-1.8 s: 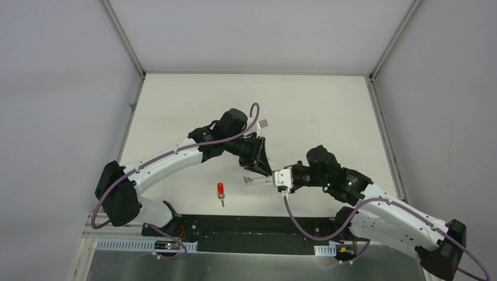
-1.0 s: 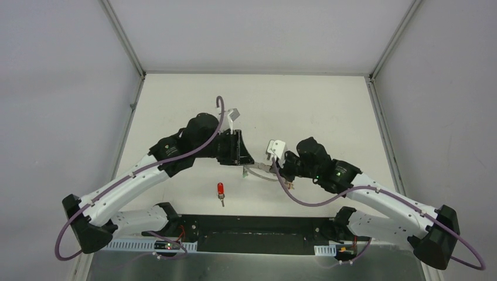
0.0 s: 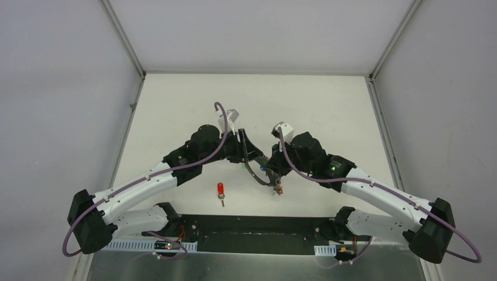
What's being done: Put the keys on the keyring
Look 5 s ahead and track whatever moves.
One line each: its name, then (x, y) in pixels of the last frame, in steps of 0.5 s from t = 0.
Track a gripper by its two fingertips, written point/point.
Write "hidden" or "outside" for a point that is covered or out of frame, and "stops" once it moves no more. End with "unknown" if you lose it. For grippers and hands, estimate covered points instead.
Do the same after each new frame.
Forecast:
large metal keyring with tagged keys: (262, 165) (261, 165) (261, 164) (260, 164) (258, 165) (257, 165) (258, 165) (254, 162) (252, 166) (253, 168) (257, 164)
robot's left gripper: (256, 151)/(263, 152) (257, 150)/(262, 151) (260, 150)/(261, 150) (259, 150)/(259, 150) (257, 150)/(257, 150) (258, 149)/(258, 149) (258, 148)/(258, 148) (255, 155)/(255, 155) (251, 155)/(251, 155) (253, 157)/(253, 157) (257, 153)/(257, 153)
robot's right gripper: (266, 164)/(266, 163) (266, 162)/(266, 162) (266, 161)/(266, 161) (265, 162)/(265, 161) (263, 162)/(263, 162) (261, 163)/(261, 163) (261, 161)/(262, 161) (262, 170)/(269, 156) (261, 171)/(264, 157) (258, 166)/(259, 156) (257, 168)/(258, 159)

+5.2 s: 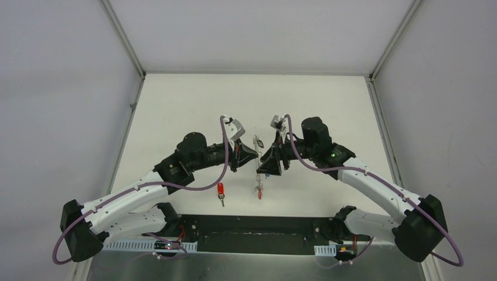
large metal keyring with tagged keys: (259, 162) (252, 153) (255, 155) (251, 153) (252, 153) (255, 155) (256, 156) (255, 158) (254, 161) (251, 165) (250, 166)
robot's left gripper: (259, 152)/(259, 152) (256, 148)/(256, 148) stops
robot's right gripper: (256, 170)/(260, 160) (258, 171)/(260, 167) (257, 173)/(263, 157) (260, 163)/(260, 163) (258, 168)/(264, 154) (259, 161)/(260, 157) (264, 162)/(264, 161) (264, 166)/(264, 166) (262, 170)/(262, 169) (258, 173)/(258, 173) (257, 174)/(258, 174)

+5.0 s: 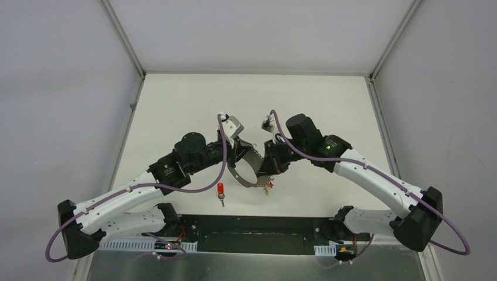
large metal keyring with tagged keys: (250, 166) (248, 167) (248, 167) (245, 165) (244, 162) (244, 162) (244, 163) (244, 163) (246, 162) (247, 161) (256, 155)
robot's left gripper: (253, 144)/(253, 144) (253, 144)/(253, 144) (254, 147)/(254, 147) (252, 145)/(252, 145) (250, 142)/(250, 142) (255, 139)/(255, 139) (256, 138)/(256, 138) (250, 138)/(256, 147) (235, 129)/(251, 140) (231, 136)/(248, 139) (221, 148)/(238, 151)
robot's right gripper: (257, 174)/(258, 174) (255, 175)/(255, 175) (255, 176)/(255, 176) (253, 174)/(253, 173) (250, 171)/(251, 171) (251, 170)/(251, 170) (253, 170)/(253, 170) (254, 171)/(254, 170) (254, 168)/(255, 167) (256, 170)/(256, 170) (264, 165)/(264, 165)

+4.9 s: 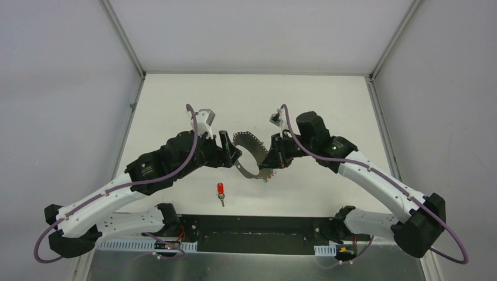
large metal keyring with tagged keys: (252, 155) (264, 158) (266, 170) (266, 176) (266, 176) (266, 176) (266, 174) (267, 164) (267, 157) (267, 160) (267, 162)
robot's left gripper: (225, 148)/(242, 151) (224, 147)/(242, 152) (247, 134)/(261, 137) (269, 156)/(278, 156) (277, 166)/(282, 165) (280, 165)/(283, 165) (278, 163)/(281, 163) (257, 145)/(265, 150) (250, 146)/(256, 162) (276, 154)/(277, 168) (278, 150)/(279, 160)
robot's right gripper: (260, 166)/(260, 166) (274, 167)/(274, 166) (277, 176)/(278, 175) (279, 179)/(279, 178) (279, 178)/(279, 178) (279, 178)/(279, 177) (279, 178)/(279, 177) (275, 174)/(275, 173) (276, 165)/(277, 165) (275, 171)/(275, 171) (273, 173)/(274, 173)

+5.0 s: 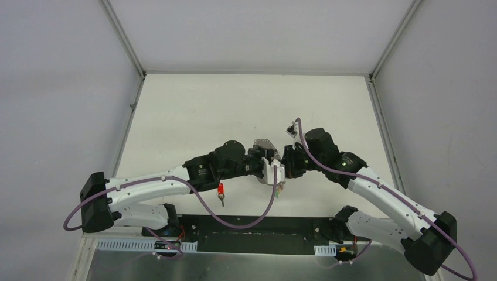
large metal keyring with tagged keys: (267, 162) (267, 163) (266, 163) (266, 163) (266, 163) (266, 163) (265, 168) (263, 165) (267, 173) (273, 178) (270, 178)
robot's left gripper: (278, 150)/(279, 160) (276, 148)/(276, 155) (277, 151)/(277, 153) (274, 151)/(274, 151) (273, 153)/(273, 153) (269, 156)/(269, 156) (271, 162)/(271, 162) (271, 163)/(271, 163) (263, 158)/(266, 167) (268, 166)/(270, 178) (270, 166)/(272, 178)
robot's right gripper: (273, 173)/(274, 173) (273, 174)/(273, 174) (272, 174)/(273, 174) (271, 175)/(272, 175) (268, 171)/(278, 163) (277, 169)/(281, 158) (270, 166)/(272, 160) (269, 165)/(269, 165) (271, 168)/(271, 167) (276, 174)/(276, 174) (275, 174)/(275, 174)

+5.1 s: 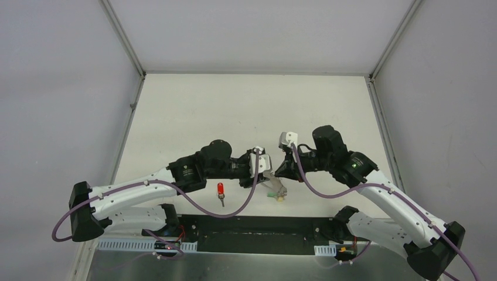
robot's left gripper: (270, 166)/(271, 177) (269, 166)/(270, 177) (271, 171)/(272, 179) (272, 173)/(273, 176) (273, 173)/(273, 175) (272, 175)/(272, 175) (264, 173)/(264, 173) (265, 167)/(265, 167) (266, 166)/(266, 166) (267, 166)/(267, 166) (258, 157)/(262, 174)
robot's right gripper: (275, 174)/(275, 174) (273, 173)/(273, 173) (272, 175)/(272, 175) (271, 175)/(271, 175) (271, 174)/(271, 174) (271, 175)/(272, 168) (270, 174)/(271, 163) (269, 169)/(270, 162) (269, 168)/(269, 163) (267, 166)/(267, 165) (269, 171)/(269, 171)

